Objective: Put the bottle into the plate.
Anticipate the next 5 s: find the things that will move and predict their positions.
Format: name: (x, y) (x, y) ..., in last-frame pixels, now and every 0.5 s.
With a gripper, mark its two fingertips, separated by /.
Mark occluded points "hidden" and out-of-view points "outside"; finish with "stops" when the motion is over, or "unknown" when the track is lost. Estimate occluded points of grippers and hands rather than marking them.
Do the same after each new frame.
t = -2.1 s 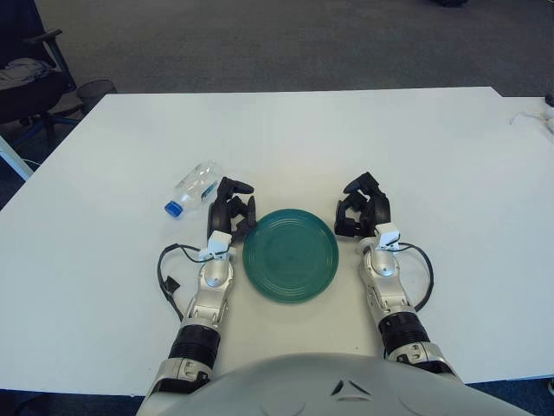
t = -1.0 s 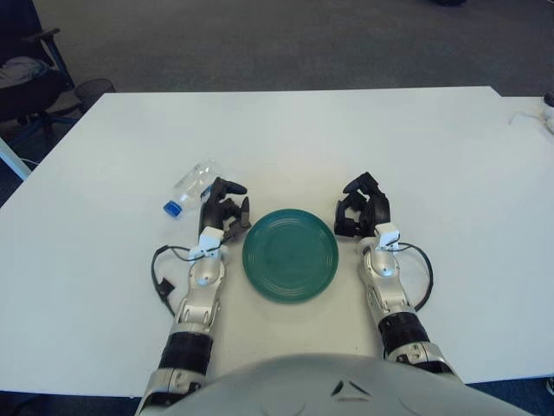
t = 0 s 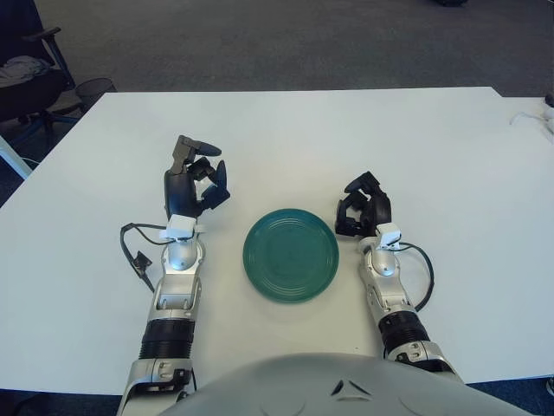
left gripper: (222, 161)/(221, 153) (218, 137)/(216, 127) (208, 146)/(194, 120) (200, 157)/(179, 115) (201, 156)/(184, 110) (204, 158)/(195, 111) (203, 164)/(203, 119) (198, 174)/(208, 130) (197, 179)/(209, 138) (198, 182)/(209, 145) (202, 185)/(213, 151)

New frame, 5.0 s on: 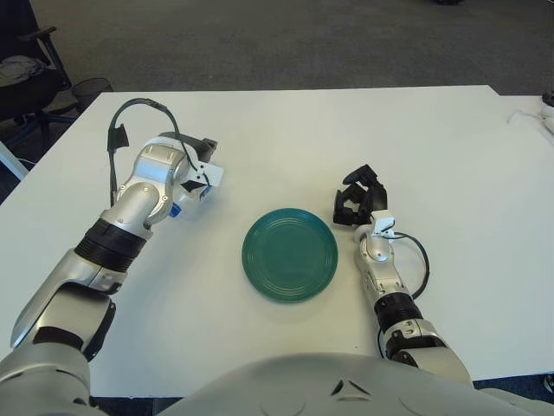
left gripper: (202, 185)/(213, 151) (203, 192)/(219, 160) (200, 198)/(224, 166) (202, 200)/(225, 169) (205, 203)/(225, 171) (210, 204)/(225, 168) (228, 197)/(224, 161) (237, 191)/(222, 150) (238, 186)/(221, 138) (239, 186)/(221, 137) (218, 170)/(195, 127)

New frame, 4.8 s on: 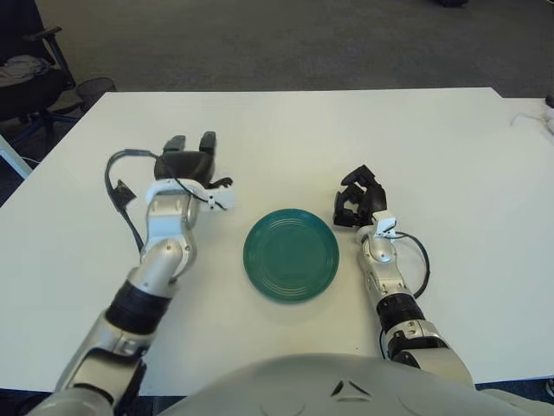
left gripper: (231, 180)/(211, 133) (197, 155)/(171, 117) (183, 142)/(145, 102) (188, 160)/(175, 120) (196, 171)/(192, 140) (201, 173)/(195, 151) (193, 165)/(186, 142) (185, 153)/(170, 124) (186, 144)/(162, 112) (190, 137)/(160, 103) (194, 142)/(171, 111)

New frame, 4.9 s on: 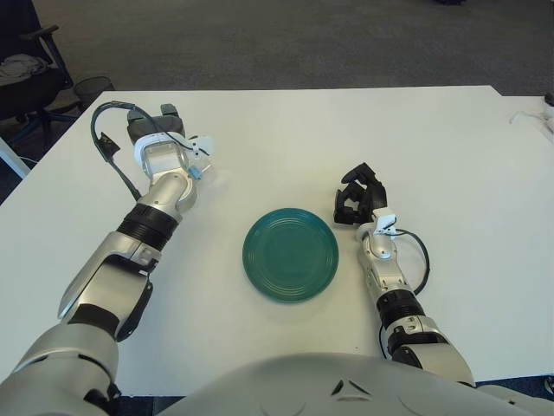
clear plastic bottle with blue cap: (185, 183) (185, 183) (185, 183) (184, 181) (183, 179) (183, 176) (184, 175) (187, 174) (190, 173) stops
left gripper: (195, 139)/(168, 107) (190, 156)/(182, 124) (193, 175)/(183, 138) (191, 180)/(185, 148) (192, 183)/(186, 152) (194, 183)/(185, 151) (196, 181)/(186, 150) (200, 180)/(189, 149) (206, 179)/(194, 148) (208, 179)/(198, 148) (207, 177)/(200, 145)

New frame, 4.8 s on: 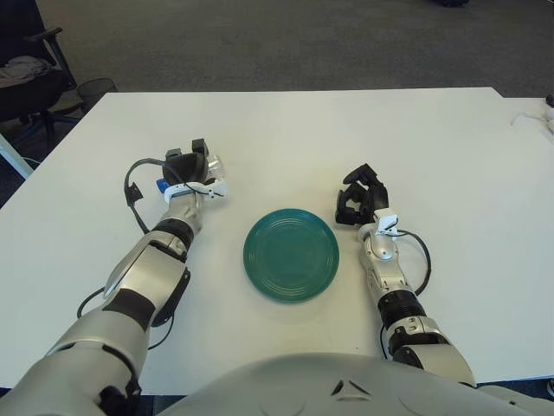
clear plastic bottle with blue cap: (193, 173) (191, 166) (189, 159) (191, 149) (206, 126) (235, 131) (269, 151) (278, 181) (281, 214) (284, 247) (284, 245)
left gripper: (208, 179)/(200, 148) (207, 173)/(200, 140) (206, 166)/(200, 133) (208, 158)/(204, 123) (223, 143)/(225, 104) (246, 151)/(259, 113) (271, 175)/(298, 138) (273, 204)/(308, 172) (269, 235)/(311, 209) (266, 266)/(314, 246) (267, 264)/(315, 243)

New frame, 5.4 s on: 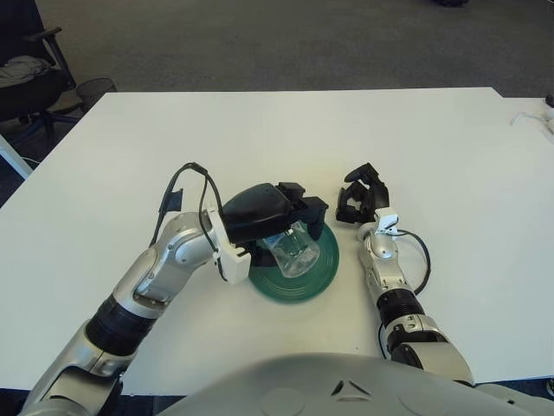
clear plastic bottle with blue cap: (286, 240) (301, 230) (308, 236) (300, 267) (285, 271) (274, 262) (267, 257) (264, 253) (263, 251) (266, 254) (267, 255)
left gripper: (268, 260)/(315, 237) (284, 244)/(324, 218) (290, 245)/(337, 195) (286, 250)/(335, 194) (285, 250)/(334, 191) (284, 248)/(332, 188) (285, 242)/(329, 181) (287, 206)/(307, 142) (279, 163)/(276, 99) (231, 120)/(222, 70) (205, 107)/(197, 67)

